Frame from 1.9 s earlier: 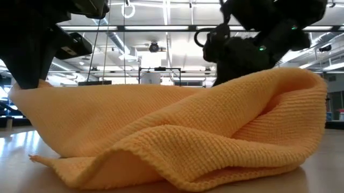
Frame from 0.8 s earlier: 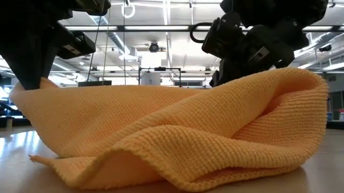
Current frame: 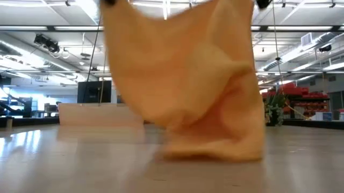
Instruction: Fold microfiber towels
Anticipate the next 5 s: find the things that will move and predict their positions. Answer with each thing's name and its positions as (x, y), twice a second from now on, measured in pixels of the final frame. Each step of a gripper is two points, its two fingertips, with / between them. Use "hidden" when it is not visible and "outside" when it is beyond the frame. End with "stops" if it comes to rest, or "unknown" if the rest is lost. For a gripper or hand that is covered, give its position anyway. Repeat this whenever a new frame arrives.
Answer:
orange microfiber towel: (191, 75) (192, 51) (178, 98) (169, 129) (169, 134) stops
robot's left gripper: (108, 12)/(107, 11) outside outside (103, 95)/(103, 95) (115, 75)/(114, 74) (115, 75)/(113, 73) (115, 75)/(113, 74) stops

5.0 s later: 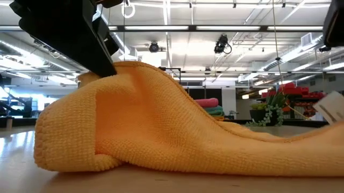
orange microfiber towel: (171, 135) (183, 67) (186, 56) (186, 52) (198, 49) (214, 46) (208, 43) (179, 92) (187, 111) (205, 118) (221, 125)
robot's left gripper: (114, 77)/(112, 76) outside outside outside outside outside outside (1, 28)/(1, 28) (134, 45)/(134, 45) (154, 79)/(154, 79) (155, 80)/(155, 80)
robot's right gripper: outside outside outside outside outside outside outside outside outside (308, 109)/(308, 109) (295, 110)/(295, 110)

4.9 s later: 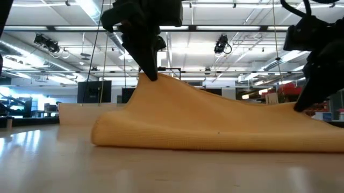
orange microfiber towel: (220, 124) (223, 128) (226, 132) (227, 135) (218, 139) (229, 153) (233, 154) (253, 150) (258, 148) (269, 144) (271, 140)
robot's left gripper: (155, 80)/(155, 80) (154, 81)/(153, 81) (165, 80)/(161, 78) (155, 123)/(155, 123) (152, 145)/(152, 145) (173, 68)/(172, 68) (140, 146)/(140, 146) (182, 93)/(181, 90) (184, 118)/(182, 118) (209, 132)/(209, 132) (213, 139)/(213, 139)
robot's right gripper: (298, 110)/(298, 110) (282, 110)/(282, 110) (274, 106)/(276, 104) (315, 126)/(315, 126) (297, 128)/(297, 128) (259, 51)/(259, 51) (260, 116)/(260, 116) (338, 137)/(338, 137) (328, 67)/(328, 67) (331, 154)/(331, 154) (315, 95)/(315, 95)

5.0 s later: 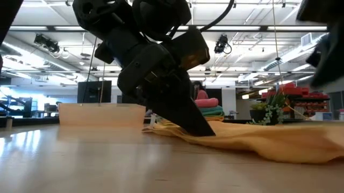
orange microfiber towel: (271, 140) (271, 140) (271, 140) (271, 140) (272, 139) (277, 134) (279, 132) (279, 134) (271, 142) (271, 143) (274, 142)
robot's left gripper: (213, 139)/(213, 139) (215, 137)/(215, 137) (211, 56)/(209, 56) (231, 108)/(221, 130) (252, 128)/(240, 158) (278, 111)/(271, 133) (294, 106)/(291, 123) (290, 131)/(287, 147) (302, 131)/(301, 141) (300, 138)/(299, 143) (305, 143)/(303, 166)
robot's right gripper: (315, 95)/(315, 95) (296, 104)/(296, 104) (293, 121)/(293, 121) (280, 124)/(280, 124) (275, 124)/(275, 124) (294, 137)/(294, 137) (295, 147)/(295, 147) stops

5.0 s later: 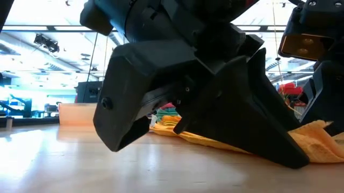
orange microfiber towel: (274, 142) (275, 141) (269, 145) (268, 147) (266, 151) (266, 155) (260, 158) (258, 158) (258, 158) (258, 158) (241, 106)
robot's left gripper: (305, 143)/(303, 166) (315, 143)/(315, 151) (300, 157)/(300, 158) (283, 147)/(283, 148) (272, 157)/(272, 159) (266, 166)/(266, 167) outside (211, 179)/(210, 181) (214, 176)/(213, 177) (214, 176)/(212, 178) (221, 140)/(220, 141)
robot's right gripper: (297, 149)/(297, 149) (297, 149)/(297, 149) (318, 105)/(313, 106) outside outside outside outside outside outside outside outside

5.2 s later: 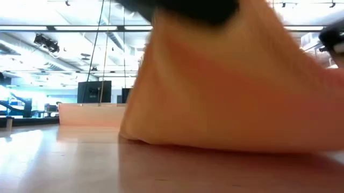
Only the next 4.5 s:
orange microfiber towel: (234, 86) (193, 75) (153, 119) (161, 121) (166, 123) (164, 126) (164, 127) (162, 122) (158, 118) (159, 118)
robot's left gripper: (234, 30)/(233, 29) outside (107, 72)/(107, 72) (127, 89)/(127, 89) (125, 93)/(126, 92) (123, 98)/(124, 97) (119, 101)/(123, 98) (114, 93)/(115, 92) (125, 103)/(129, 103) (138, 133)/(138, 133)
robot's right gripper: outside outside (220, 87)/(220, 89) (214, 100)/(215, 101) (202, 97)/(203, 98) (197, 114)/(198, 115) (194, 115)/(195, 115) (178, 89)/(179, 90) (172, 80)/(172, 81) (173, 81)/(173, 82)

